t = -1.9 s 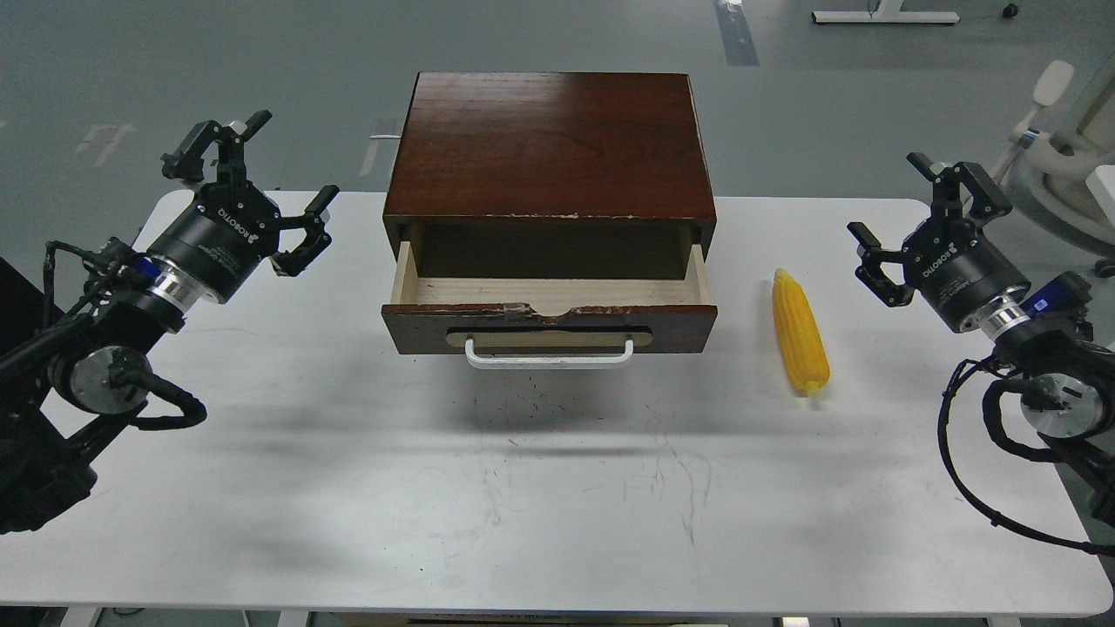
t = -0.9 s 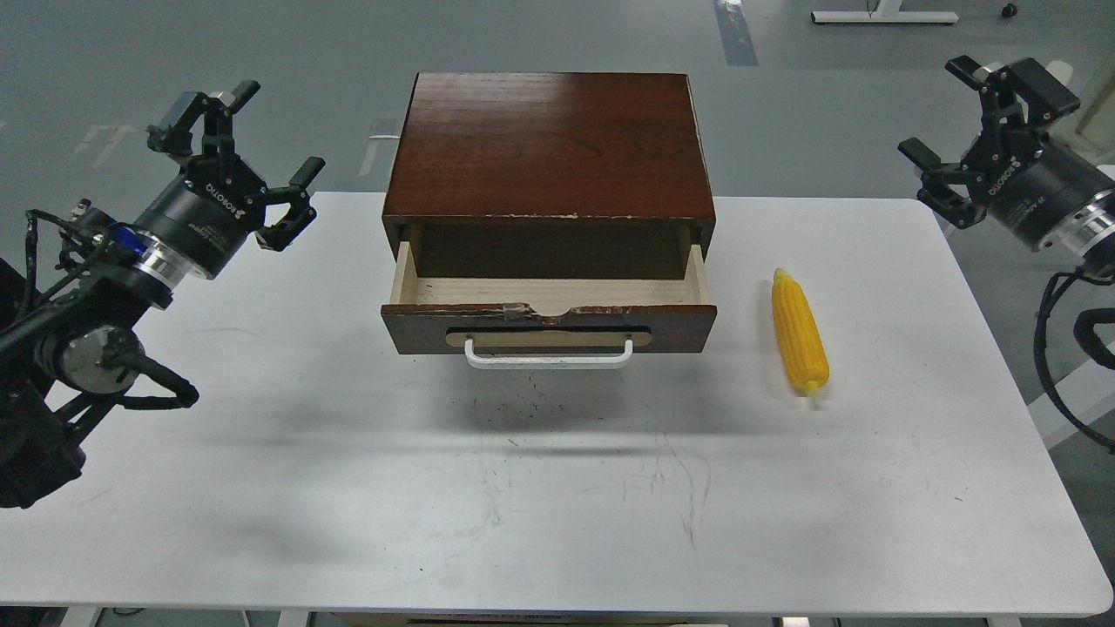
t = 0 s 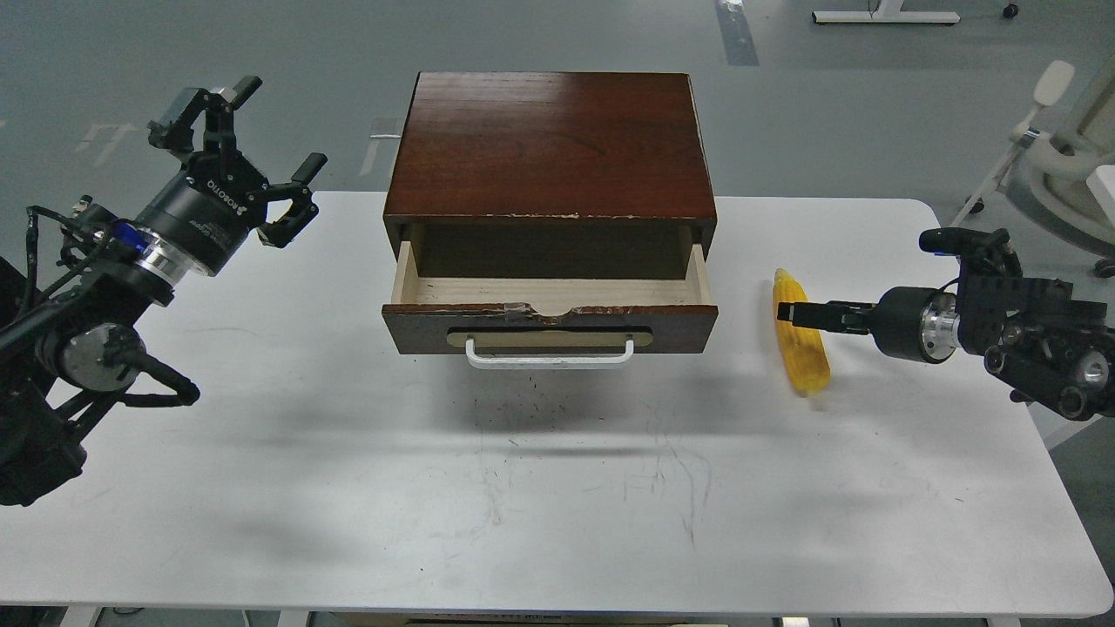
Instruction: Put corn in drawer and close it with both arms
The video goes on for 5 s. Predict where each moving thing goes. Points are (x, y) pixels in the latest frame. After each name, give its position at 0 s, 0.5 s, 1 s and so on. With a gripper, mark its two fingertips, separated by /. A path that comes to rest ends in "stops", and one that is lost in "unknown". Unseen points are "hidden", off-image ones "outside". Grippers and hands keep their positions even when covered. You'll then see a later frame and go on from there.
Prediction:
yellow corn cob: (800, 331) (800, 331) (797, 308) (755, 104) (608, 133) (554, 200) (533, 254) (544, 274) (548, 292) stops
robot's left gripper: (244, 75)/(309, 145) (241, 73)/(307, 143) (240, 73)/(306, 143) (236, 58)/(304, 130) (213, 36)/(284, 111) (207, 33)/(278, 109) (197, 32)/(269, 109) (197, 32)/(268, 109) (199, 31)/(271, 108) (219, 42)/(288, 117) (225, 51)/(294, 125)
robot's right gripper: (784, 310)/(833, 315) (779, 337)/(818, 336) (788, 351)/(793, 351) (794, 128)/(800, 128) (600, 162)/(604, 157) (577, 252)/(579, 244) (571, 291)/(577, 244) (567, 296)/(578, 224) (557, 44)/(615, 21) (870, 28)/(851, 99) (864, 131)/(817, 196)

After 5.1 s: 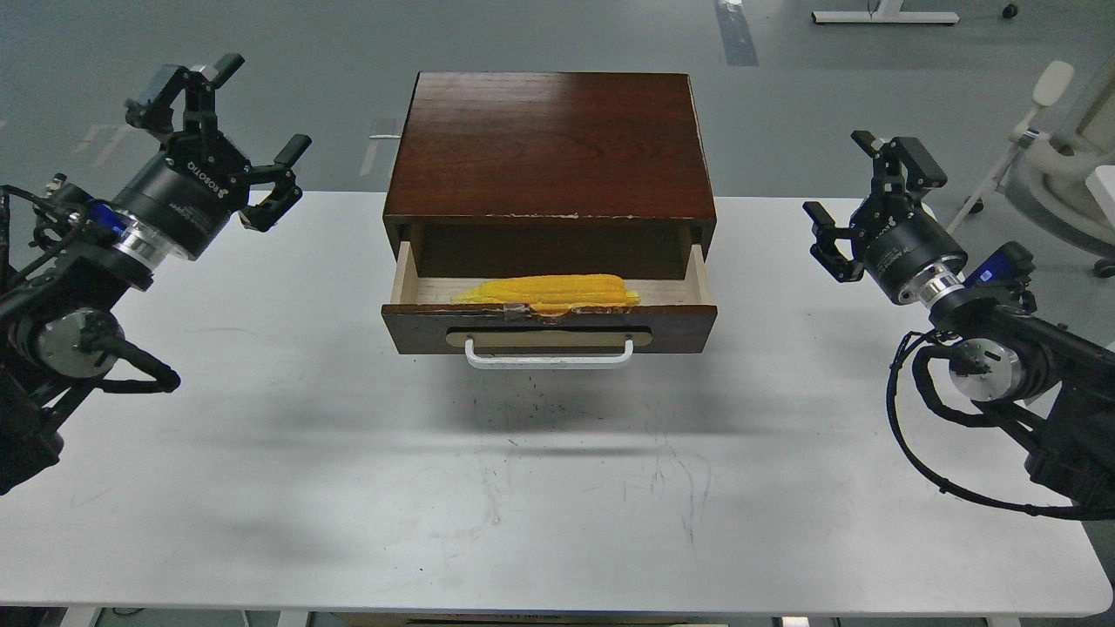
yellow corn cob: (549, 294) (549, 294) (549, 294) (549, 294) (549, 294) (549, 294) (547, 287) (545, 269) hidden hidden hidden
wooden drawer with white handle: (549, 298) (549, 298) (549, 298) (549, 298) (549, 298) (549, 298) (547, 291) (545, 274) (547, 256) (548, 240) (549, 232)
robot's left gripper: (225, 51)/(293, 125) (257, 43)/(294, 96) (476, 37)/(476, 37) (633, 338)/(633, 338) (590, 430)/(590, 430) (558, 370)/(558, 370) (546, 359)/(546, 359) (531, 329)/(531, 329) (533, 302)/(533, 302) (528, 285)/(528, 285) (534, 280)/(534, 280)
robot's right gripper: (859, 135)/(812, 200) (855, 138)/(809, 202) (861, 138)/(814, 203) (861, 144)/(816, 208) (866, 153)/(822, 217) (869, 161)/(825, 224) (869, 161)/(825, 224) (869, 165)/(825, 228) (872, 171)/(828, 234) stops

